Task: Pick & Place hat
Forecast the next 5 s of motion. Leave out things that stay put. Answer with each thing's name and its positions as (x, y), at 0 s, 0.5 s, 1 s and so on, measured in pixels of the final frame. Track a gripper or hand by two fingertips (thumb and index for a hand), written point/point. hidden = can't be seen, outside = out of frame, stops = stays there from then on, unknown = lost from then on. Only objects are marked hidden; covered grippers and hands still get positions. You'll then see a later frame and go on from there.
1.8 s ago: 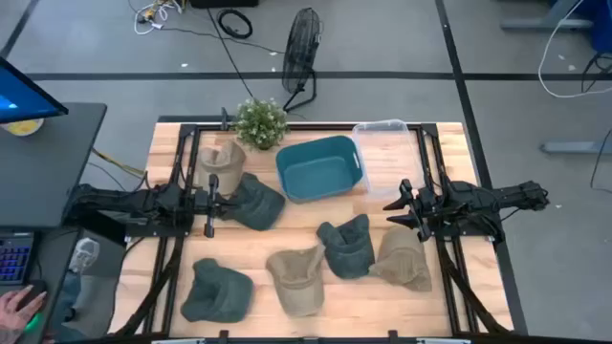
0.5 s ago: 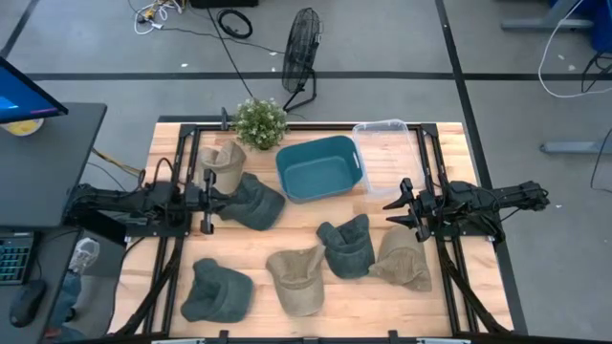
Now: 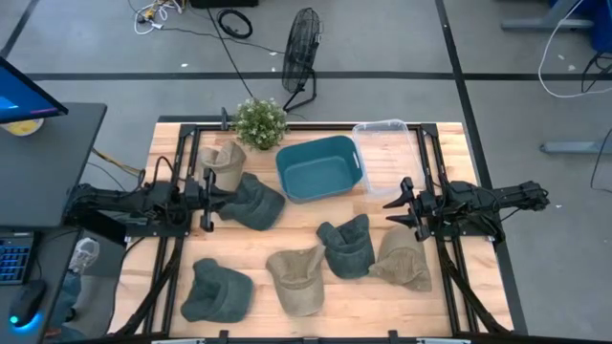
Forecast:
dark green cap: (252, 202) (252, 202) (252, 202) (254, 203) (258, 204) (271, 192) (290, 171) (310, 149) (312, 154) (310, 166) (309, 165)
robot's left gripper: (238, 194)/(238, 196) (238, 177)/(242, 188) (246, 189)/(252, 196) (247, 198)/(255, 204) (256, 207)/(256, 208) (266, 204)/(266, 204) (280, 166)/(281, 166) (309, 143)/(309, 143) (317, 158)/(317, 159) (313, 169)/(313, 169) (305, 160)/(306, 161)
robot's right gripper: (386, 217)/(383, 207) (390, 205)/(388, 194) (378, 202)/(377, 191) (356, 210)/(356, 199) stops

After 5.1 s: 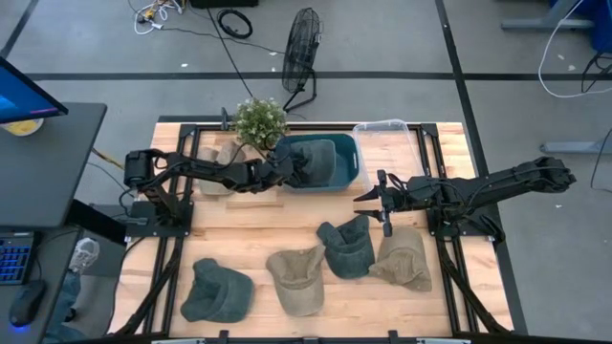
dark green cap: (347, 247) (347, 247) (347, 246) (346, 246) (346, 246) (347, 246) (327, 238) (319, 173) (318, 152) (320, 159) (319, 161)
robot's left gripper: (305, 160)/(307, 161) (306, 158)/(311, 161) (306, 158)/(309, 164) (296, 189)/(298, 196) (294, 206)/(296, 214) (294, 209)/(296, 216) (305, 223)/(305, 231) (307, 218)/(307, 226) stops
robot's right gripper: (354, 211)/(353, 200) (354, 216)/(352, 206) (338, 232)/(336, 222) (339, 252)/(337, 243) (341, 246)/(340, 237) (342, 248)/(341, 247) (325, 240)/(325, 240) (322, 187)/(322, 187) (325, 166)/(325, 166) (328, 174)/(328, 174) (325, 174)/(323, 171)

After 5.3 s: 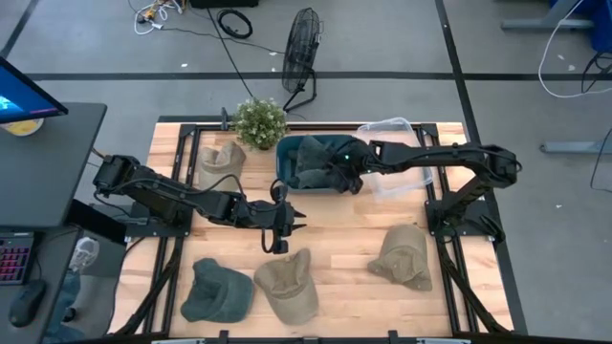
dark green cap: (217, 293) (217, 293) (217, 293) (217, 293) (217, 294) (222, 288) (249, 251) (282, 197) (307, 153) (312, 154) (315, 162)
human hand: outside outside outside outside outside (47, 335)/(56, 331) (51, 326)/(67, 321) (55, 314)/(69, 307) (55, 313)/(69, 305) (54, 322)/(68, 316) (50, 329)/(63, 325)
robot's left gripper: (306, 216)/(306, 224) (282, 205)/(283, 213) (234, 249)/(238, 254) (216, 280)/(221, 283) (219, 293)/(225, 296) (225, 292)/(226, 292) (251, 255)/(251, 255) (282, 202)/(282, 203) (308, 153)/(309, 154) (318, 159)/(319, 159) (316, 163)/(317, 163)
robot's right gripper: (325, 176)/(321, 170) (334, 210)/(331, 202) (336, 233)/(334, 224) (336, 234)/(333, 225) (332, 234)/(330, 225) (331, 234)/(329, 226) (321, 234)/(318, 226) (328, 219)/(326, 211) (352, 217)/(351, 209) stops

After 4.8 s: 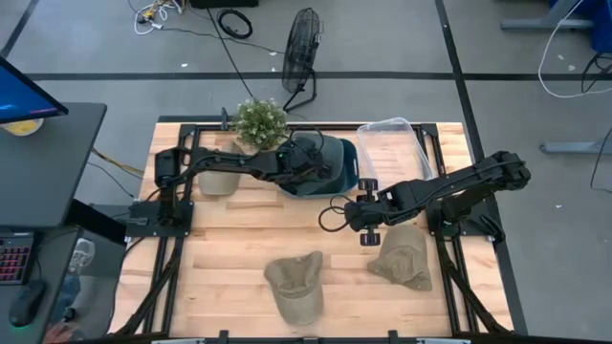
dark green cap: (314, 174) (314, 176) (314, 183) (315, 187) (315, 188) hidden hidden hidden hidden hidden hidden
dark green cap: (316, 171) (316, 173) (316, 179) (317, 183) (317, 184) hidden hidden hidden hidden hidden hidden
dark green cap: (314, 161) (316, 165) (316, 172) (316, 176) (316, 177) (317, 177) (319, 177) (320, 177) (323, 176) (324, 182) (321, 192)
teal plastic bin: (318, 168) (318, 170) (319, 179) (319, 183) (319, 184) (319, 184) (320, 184) (320, 184) (320, 183) (319, 188) (318, 189)
robot's left gripper: (316, 163)/(317, 163) (326, 161)/(327, 162) (319, 173)/(320, 174) (316, 175)/(317, 175) (318, 177)/(322, 180) (304, 181)/(309, 187) (298, 184)/(302, 190) stops
robot's right gripper: (355, 217)/(354, 208) (355, 217)/(355, 208) (355, 217)/(354, 208) (356, 217)/(356, 208) (353, 205)/(353, 197) (350, 201)/(348, 190) (351, 193)/(346, 181) (340, 186)/(336, 179) (338, 178)/(337, 177) (340, 185)/(340, 184) (338, 199)/(338, 199)

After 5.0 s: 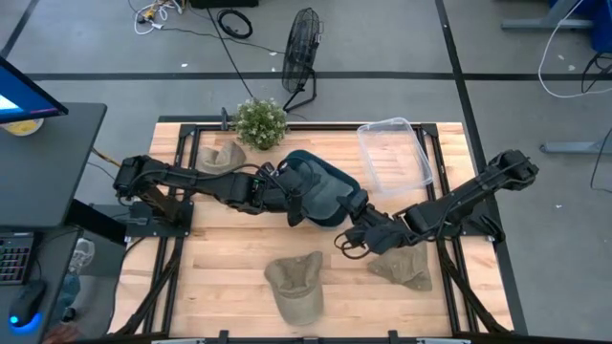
dark green cap: (321, 192) (321, 193) (320, 194) (320, 195) (319, 195) (315, 194) (299, 189) (297, 208) (298, 217) (302, 219) (305, 217)
robot's left gripper: (294, 184)/(299, 190) (296, 181)/(301, 187) (296, 173)/(301, 178) (307, 187)/(310, 191) (306, 192)/(306, 193) (302, 190)/(303, 190) (291, 181)/(292, 182) (276, 204)/(276, 204) (294, 232)/(294, 232) (294, 231)/(294, 232) (296, 222)/(296, 223)
robot's right gripper: (338, 199)/(338, 199) (344, 194)/(344, 194) (338, 195)/(337, 191) (345, 209)/(343, 198) (347, 213)/(347, 202) (349, 224)/(349, 212) (349, 233)/(349, 220) (351, 235)/(351, 222) (350, 235)/(350, 222) (346, 228)/(349, 216) (343, 231)/(346, 219)

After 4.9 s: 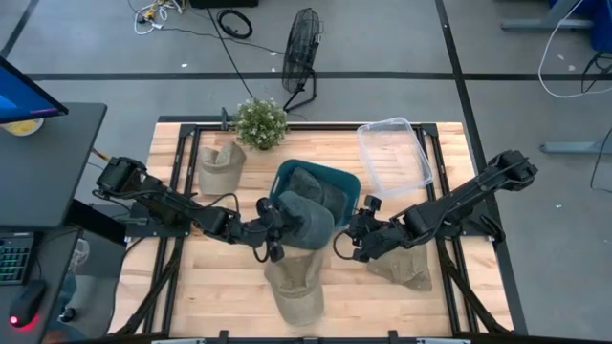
dark green cap: (316, 196) (316, 196) (317, 196) (324, 189) (324, 188) (324, 187) (324, 186) (324, 186) hidden hidden hidden
dark green cap: (312, 192) (312, 192) hidden hidden hidden hidden hidden (321, 183) hidden hidden hidden
dark green cap: (304, 221) (310, 204) (312, 194) (320, 194) (321, 192) (322, 190) (322, 188) (330, 176) (325, 180) stops
teal plastic bin: (315, 194) (317, 194) (318, 194) (327, 185) stops
human hand: outside (55, 322)/(71, 315) (55, 319)/(74, 310) (55, 327)/(67, 321) (54, 330)/(64, 322) (53, 334)/(62, 324) (52, 337)/(59, 325) (48, 328)/(55, 319) (51, 321)/(60, 313) (48, 331)/(57, 325) (51, 317)/(63, 310)
robot's left gripper: (294, 226)/(294, 226) (307, 193)/(307, 193) (310, 175)/(310, 175) (312, 185)/(312, 185) (315, 182)/(316, 185) (314, 180)/(318, 186) (314, 178)/(318, 184) (315, 178)/(318, 185) (314, 181)/(318, 188) stops
robot's right gripper: (343, 230)/(346, 218) (339, 231)/(341, 219) (338, 212)/(342, 200) (322, 205)/(324, 195) (329, 184)/(330, 182) (326, 204)/(325, 192) (325, 190)/(325, 189) (330, 175)/(330, 175) (338, 189)/(338, 189) (339, 191)/(337, 187) (357, 229)/(354, 220)

